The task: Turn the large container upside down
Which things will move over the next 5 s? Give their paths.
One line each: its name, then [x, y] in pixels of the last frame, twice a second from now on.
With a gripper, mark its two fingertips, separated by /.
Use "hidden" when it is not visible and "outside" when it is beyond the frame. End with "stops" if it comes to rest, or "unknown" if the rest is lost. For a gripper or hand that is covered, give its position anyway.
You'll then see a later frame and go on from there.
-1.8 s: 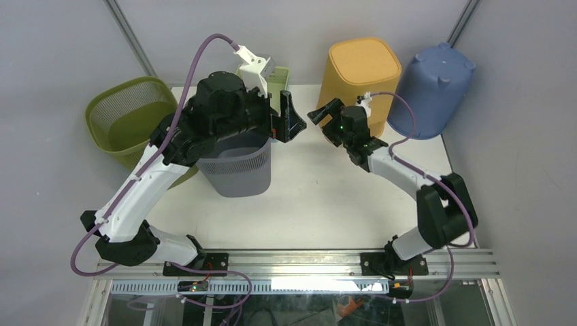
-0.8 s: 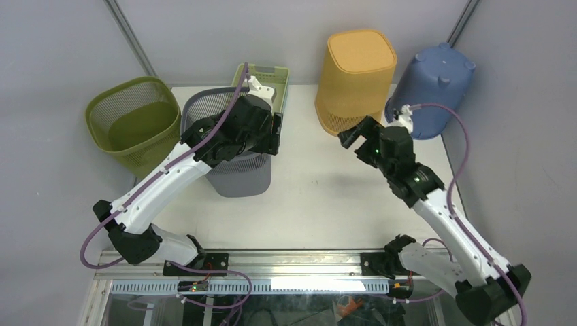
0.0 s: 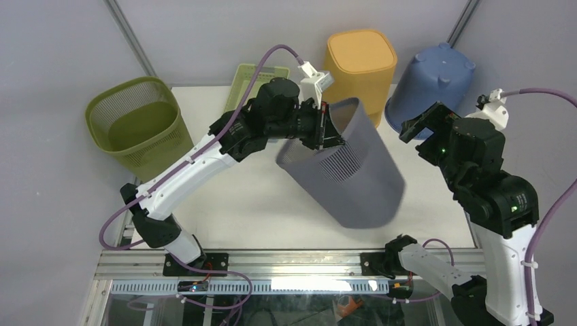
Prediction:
gray slotted bin: [347, 167] [364, 185] [346, 185] [346, 185] [344, 184] [341, 181] [344, 172] [362, 160] [370, 160] [408, 160] [422, 159]
robot's left gripper: [344, 142]/[345, 142] [347, 150]/[348, 150] [305, 154]/[313, 155] [295, 144]/[312, 147] [299, 151]/[307, 153] [301, 148]/[306, 149] [301, 138]/[308, 139] [306, 148]/[320, 151] [315, 156]/[328, 159] [359, 161]/[373, 165] [369, 170]/[385, 180]
robot's right gripper: [407, 122]/[435, 141] [411, 134]/[441, 153] [386, 154]/[416, 168] [392, 187]/[417, 207] [383, 193]/[399, 210] [382, 193]/[393, 205] [382, 169]/[394, 179] [356, 120]/[368, 127] [357, 116]/[374, 125] [411, 131]/[435, 145] [408, 142]/[435, 157]

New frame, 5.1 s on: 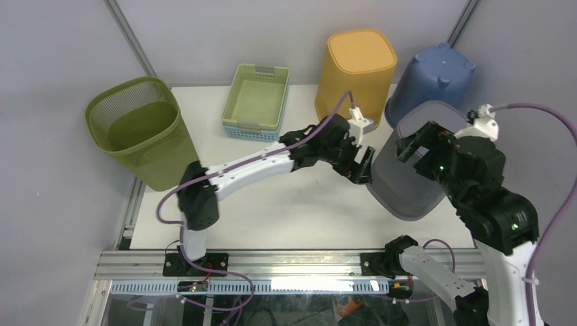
gray slotted bin: [424, 159] [427, 158] [436, 159] stops
olive green slotted bin: [142, 131] [142, 131] [142, 131] [143, 132] [152, 132] [203, 129] [274, 145] [289, 177] [288, 185] [286, 186] [283, 184]
robot's left gripper: [355, 168]/[372, 179] [265, 103]/[293, 107] [202, 97]/[233, 92] [167, 102]/[195, 94] [180, 108]/[188, 107] [212, 97]/[213, 97] [260, 118]/[260, 118] [260, 152]/[261, 151] [244, 166]/[258, 160] [225, 158]/[243, 154] [226, 160]/[244, 157]
robot's right gripper: [399, 139]/[427, 153] [350, 135]/[375, 144] [367, 130]/[394, 141] [351, 135]/[376, 144] [351, 140]/[376, 148] [351, 140]/[377, 149] [362, 133]/[389, 144] [360, 142]/[386, 153] [345, 170]/[367, 180] [333, 178]/[349, 191] [329, 171]/[341, 182]

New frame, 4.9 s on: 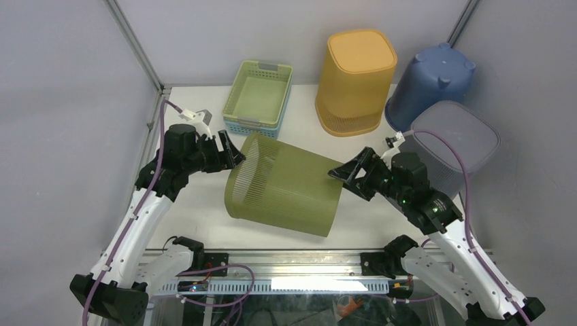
olive green slotted bin: [283, 185] [281, 184] [281, 184] [281, 184] [280, 184] [278, 183] [273, 182] [271, 181] stops
robot's left gripper: [226, 160]/[244, 157] [230, 159]/[247, 156] [224, 155]/[243, 152] [216, 161]/[235, 156] [211, 156]/[231, 150] [217, 157]/[236, 153] [220, 163]/[239, 159] [226, 163]/[243, 159] [218, 154]/[237, 150] [207, 150]/[225, 146] [208, 158]/[226, 153]
robot's right gripper: [329, 172]/[342, 183] [326, 147]/[335, 155] [336, 169]/[351, 179] [325, 182]/[339, 193] [323, 180]/[336, 191] [322, 180]/[335, 190] [317, 177]/[329, 186] [313, 158]/[321, 165] [322, 173]/[335, 182] [314, 180]/[327, 190] [311, 179]/[324, 189]

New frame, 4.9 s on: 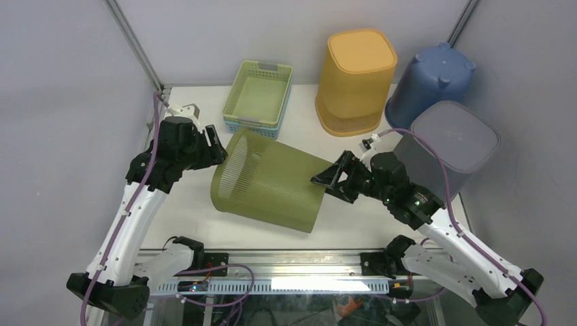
olive green slotted bin: [270, 181] [265, 179] [265, 179] [265, 179] [264, 179] [266, 178] [282, 174] [286, 168] [278, 165] stops
robot's left gripper: [208, 158]/[225, 154] [212, 158]/[228, 154] [213, 158]/[229, 154] [214, 156]/[226, 154] [217, 156]/[229, 153] [218, 154]/[231, 152] [221, 150]/[233, 148] [231, 156]/[242, 154] [221, 155]/[239, 151] [200, 127]/[223, 122] [233, 108]/[255, 110]
robot's right gripper: [312, 179]/[324, 189] [307, 167]/[317, 175] [317, 173]/[329, 182] [313, 186]/[321, 191] [315, 187]/[317, 189] [316, 186]/[317, 187] [317, 168]/[318, 168] [296, 145]/[296, 145] [265, 131]/[270, 134] [311, 122]/[325, 125] [327, 160]/[347, 165]

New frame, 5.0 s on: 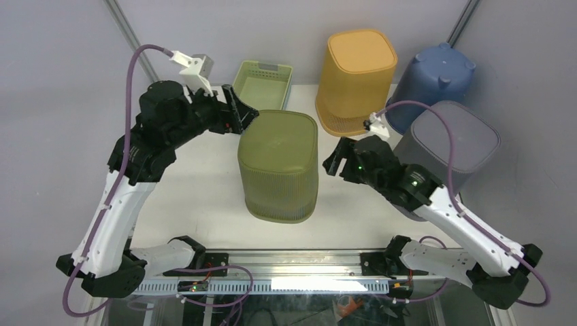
olive green slotted bin: [279, 165] [217, 152] [207, 150] [192, 143] [170, 131] [170, 131] [168, 127] [164, 107] [169, 95] stops
robot's left gripper: [235, 108]/[257, 111] [228, 105]/[251, 108] [249, 148]/[269, 151] [238, 162]/[260, 164] [219, 134]/[241, 130] [223, 171]/[246, 166] [184, 176]/[202, 159] [187, 125]/[205, 112] [238, 102]/[261, 100] [266, 117]/[283, 118] [278, 117]/[279, 117]
robot's right gripper: [325, 162]/[346, 167] [248, 167]/[266, 170] [308, 153]/[327, 159] [327, 164]/[347, 170] [328, 167]/[348, 173] [327, 171]/[347, 177] [326, 170]/[346, 176] [329, 171]/[349, 177] [333, 172]/[353, 179] [336, 174]/[356, 181] [337, 175]/[356, 183]

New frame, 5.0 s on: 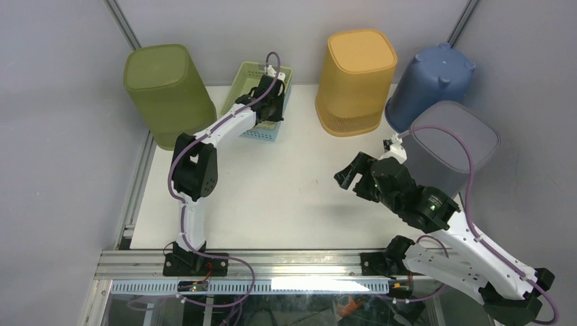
light green perforated basket: [256, 97] [269, 101] [271, 98] [242, 109] [235, 128] [226, 133] [231, 146] [235, 144] [245, 127] [254, 135] [256, 140]
light blue perforated basket: [256, 108] [276, 120] [289, 131] [289, 131] [289, 131] [289, 131] [289, 131] [306, 149] [337, 172] [346, 179] [346, 179]
robot's left gripper: [278, 117]/[279, 117] [282, 105]/[282, 105] [278, 103]/[279, 103] [227, 110]/[227, 110] [217, 128]/[217, 128] [206, 130]/[206, 129] [214, 146]/[214, 145] [215, 140]/[215, 140] [222, 126]/[222, 126] [226, 132]/[226, 132] [225, 156]/[216, 139]
robot's right gripper: [337, 175]/[356, 183] [334, 174]/[354, 184] [339, 169]/[358, 179] [341, 168]/[360, 177] [314, 160]/[337, 162] [284, 163]/[302, 154] [277, 162]/[288, 153] [296, 184]/[301, 179] [323, 212]/[339, 207] [313, 194]/[338, 190] [318, 192]/[343, 188]

